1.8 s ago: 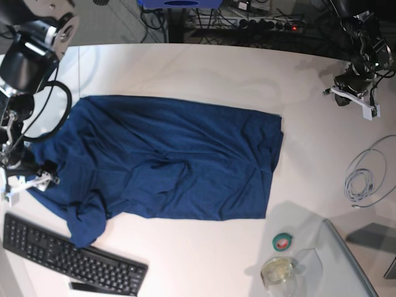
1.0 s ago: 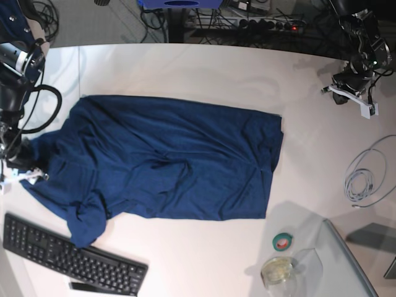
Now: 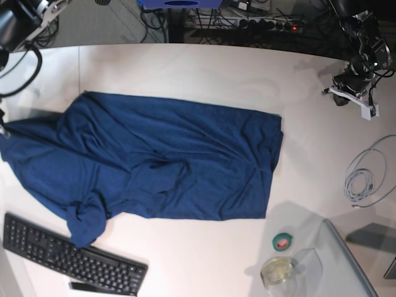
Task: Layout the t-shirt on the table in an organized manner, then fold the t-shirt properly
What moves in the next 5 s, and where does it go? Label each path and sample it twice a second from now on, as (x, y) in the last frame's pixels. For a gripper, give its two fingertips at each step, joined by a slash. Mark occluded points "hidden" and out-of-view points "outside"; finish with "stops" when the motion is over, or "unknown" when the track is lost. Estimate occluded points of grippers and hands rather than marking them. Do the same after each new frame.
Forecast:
blue t-shirt: (147, 160) (143, 158) (139, 157) (136, 155) (136, 155) (136, 155) (137, 154) (140, 152) (143, 150) (144, 145) (143, 135)
robot's left gripper: (337, 103)/(337, 103) (314, 105)/(314, 105) (304, 104)/(285, 105) (280, 114)/(263, 116) (270, 114)/(256, 116) (262, 117)/(256, 118) (259, 114)/(259, 114) (278, 104)/(277, 104) (277, 104)/(277, 104) (291, 108)/(291, 108) (288, 86)/(287, 86)
robot's right gripper: outside (11, 84)/(10, 84) (11, 102)/(4, 95) (13, 100)/(5, 93) (10, 103)/(3, 96) (13, 99)/(6, 91) (14, 101)/(7, 94) (9, 104)/outside (19, 96)/(9, 79) (4, 98)/(4, 97) (8, 87)/(8, 86)

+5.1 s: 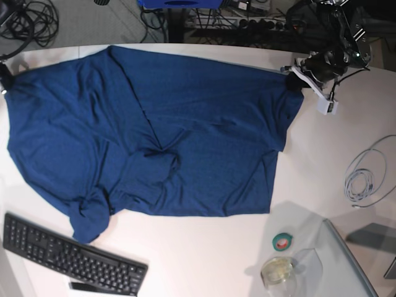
blue t-shirt: (143, 133) (143, 133) (143, 133) (143, 132) (143, 131) (142, 129) (142, 129) (142, 129) (142, 129) (145, 149) (144, 148)
robot's left gripper: (289, 87)/(288, 87) (287, 87)/(286, 87) (286, 87)/(286, 87) (286, 87)/(286, 87) (287, 87)/(287, 87) (288, 87)/(287, 87) (289, 87)/(288, 87) (287, 87)/(287, 87) (288, 87)/(287, 87) (302, 105)/(302, 105) (297, 111)/(296, 111)
robot's right gripper: (6, 88)/(6, 88) (46, 113)/(28, 109) (54, 106)/(39, 102) (67, 96)/(57, 95) (60, 81)/(59, 81) (60, 67)/(60, 66) (6, 83)/outside (28, 75)/(15, 66) (33, 71)/(33, 71) (7, 99)/(6, 99) (6, 103)/(6, 102)

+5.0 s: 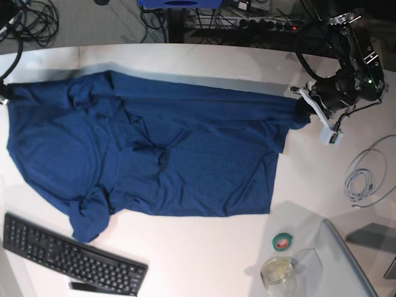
blue t-shirt: (144, 148) (144, 160) (137, 218) (95, 263) (108, 221) (135, 182) (139, 167) (141, 158) (141, 154) (142, 150) (149, 142)
robot's left gripper: (297, 111)/(296, 111) (269, 172)/(269, 172) (250, 267)/(250, 267) outside (264, 194)/(263, 194) (270, 120)/(270, 120) (279, 97)/(279, 96) (285, 85)/(284, 85) (284, 81)/(284, 81) (283, 72)/(282, 72) (293, 68)/(293, 68)
robot's right gripper: (6, 103)/(6, 102) (15, 149)/(14, 149) outside outside outside (12, 110)/(11, 109) (8, 107)/(7, 107) (10, 93)/(9, 93) (14, 87)/(14, 87) (15, 82)/(14, 82) (14, 79)/(14, 78)

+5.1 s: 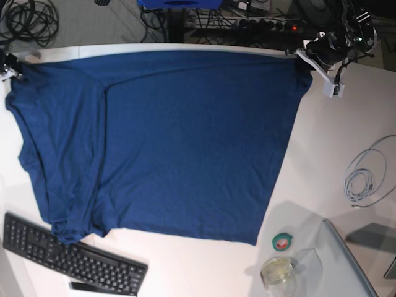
robot's left gripper: (298, 68)/(298, 68) (293, 64)/(293, 64) (296, 59)/(291, 59) (334, 58)/(318, 64) (285, 106)/(285, 106) (275, 104)/(274, 104) (279, 101)/(279, 101) (324, 98)/(324, 98) (339, 85)/(339, 85) stops
robot's right gripper: (15, 78)/(14, 77) (17, 72)/(16, 72) (15, 72)/(12, 70) outside (17, 116)/(17, 115) (10, 100)/(9, 100) outside (45, 180)/(33, 175) (59, 182)/(46, 178) (57, 180)/(50, 178) (59, 170)/(58, 170)

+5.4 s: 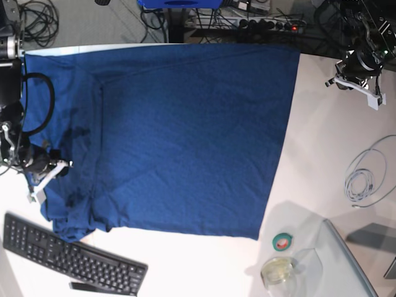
robot's left gripper: (339, 85)/(339, 86) (334, 80)/(334, 80) (334, 80)/(334, 80) (334, 80)/(334, 80) (335, 85)/(335, 85) (336, 85)/(336, 85) (342, 86)/(341, 86) (346, 87)/(345, 87) (361, 82)/(361, 82) stops
robot's right gripper: (65, 176)/(63, 175) (63, 196)/(48, 191) (66, 186)/(62, 185) (72, 188)/(71, 188) (85, 182)/(84, 182) (116, 153)/(115, 153) (130, 119)/(130, 119) (136, 121)/(122, 123) (116, 189)/(102, 186) (110, 184)/(110, 184) (141, 188)/(140, 188)

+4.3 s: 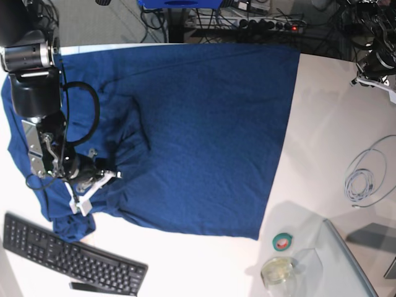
robot's right gripper: (111, 184)/(110, 183) (121, 189)/(121, 189) (163, 181)/(162, 181) (211, 183)/(192, 187) (163, 184)/(147, 184) (171, 180)/(156, 179) (171, 181)/(171, 181) (178, 167)/(177, 167) (233, 118)/(232, 118) (246, 125)/(246, 125) (267, 118)/(266, 118)

